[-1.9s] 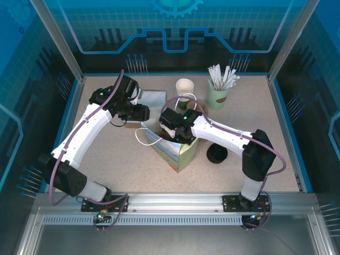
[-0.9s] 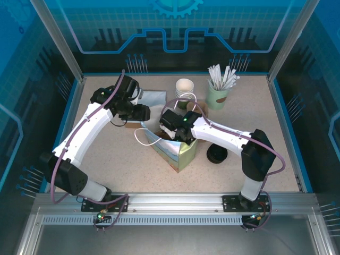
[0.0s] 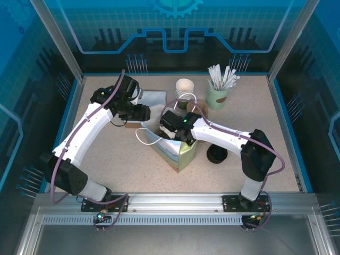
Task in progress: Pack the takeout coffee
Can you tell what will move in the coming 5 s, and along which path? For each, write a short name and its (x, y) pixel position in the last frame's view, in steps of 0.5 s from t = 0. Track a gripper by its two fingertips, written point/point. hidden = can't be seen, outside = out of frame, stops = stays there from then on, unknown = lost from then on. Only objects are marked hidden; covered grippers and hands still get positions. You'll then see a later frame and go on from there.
coffee cup with black lid: hidden hidden hidden hidden (172, 142) (174, 142) (177, 141) stops
robot's left gripper: (135, 116)/(146, 117) (134, 116)/(147, 117) (134, 116)/(147, 117) (139, 117)/(147, 117) (141, 118)/(148, 118) stops
robot's right gripper: (172, 154)/(183, 144) (172, 155)/(183, 144) (171, 155)/(183, 145) (171, 155)/(184, 144) (169, 152)/(184, 141) (167, 148)/(183, 137) (165, 143)/(181, 133) (164, 135)/(181, 126) (164, 130)/(181, 121) (165, 126)/(183, 116) (167, 126)/(184, 117)

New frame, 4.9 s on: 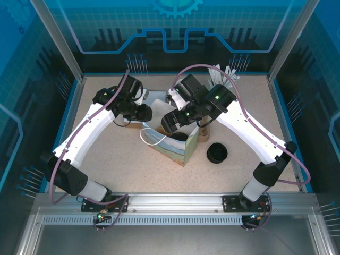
paper-wrapped straw: (226, 86) (226, 86) (226, 86) (226, 86) (226, 86) (225, 85) (223, 84) (219, 91) (207, 104) (195, 117) (183, 129)
robot's left gripper: (143, 117)/(149, 117) (141, 115)/(151, 116) (135, 108)/(152, 108) (117, 108)/(138, 106) (103, 117)/(124, 113) (99, 122)/(120, 118) stops
robot's right gripper: (167, 126)/(184, 117) (167, 126)/(183, 117) (175, 110)/(190, 104) (205, 98)/(220, 96) (225, 94)/(239, 94) (225, 90)/(232, 90) (231, 87)/(231, 87) (238, 86)/(239, 86) (232, 103)/(233, 103) (210, 115)/(210, 115) (192, 119)/(195, 117)

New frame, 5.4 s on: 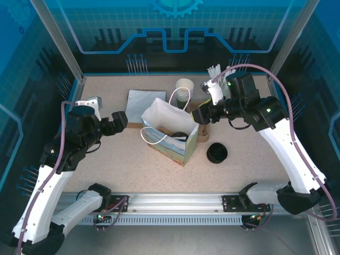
white napkin: (145, 107) (145, 107) (145, 107) (145, 107) (145, 107) (145, 107) (144, 105) (138, 94) (132, 71) (157, 81) (157, 90)
robot's left gripper: (101, 119)/(123, 115) (105, 111)/(125, 105) (112, 113)/(123, 106) (122, 108)/(130, 103) (124, 107)/(131, 103) (127, 107)/(131, 105) (130, 106)/(130, 106) (125, 83)/(125, 83) (131, 63)/(131, 63) (148, 69)/(148, 69) (155, 76)/(155, 76)
robot's right gripper: (192, 114)/(200, 108) (213, 116)/(230, 107) (216, 122)/(235, 114) (217, 124)/(236, 116) (216, 125)/(236, 117) (216, 125)/(235, 117) (216, 125)/(235, 117) (212, 123)/(230, 113) (196, 112)/(209, 96) (173, 97)/(182, 70) (152, 97)/(158, 73)

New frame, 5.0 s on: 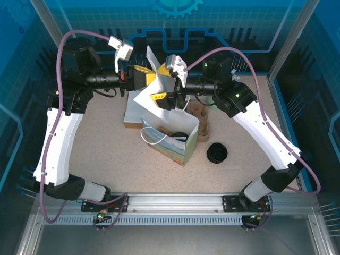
white napkin: (157, 90) (161, 98) (166, 108) (166, 116) (167, 122) (170, 124) (170, 126) (169, 129) stops
robot's left gripper: (155, 76)/(155, 76) (153, 72)/(154, 77) (120, 94)/(131, 105) (117, 105)/(130, 114) (116, 106)/(129, 114) (118, 105)/(130, 113) (118, 105)/(130, 113) (106, 107)/(127, 110) (94, 126)/(114, 119) (97, 135)/(115, 129) (104, 128)/(123, 126)
robot's right gripper: (152, 97)/(158, 74) (157, 93)/(157, 92) (163, 105)/(163, 105) (161, 113)/(161, 113) (167, 122)/(168, 122) (169, 129)/(169, 129) (168, 130)/(170, 119) (183, 116)/(193, 95) (226, 121)/(247, 114) (231, 129)/(250, 130) (220, 120)/(238, 118)

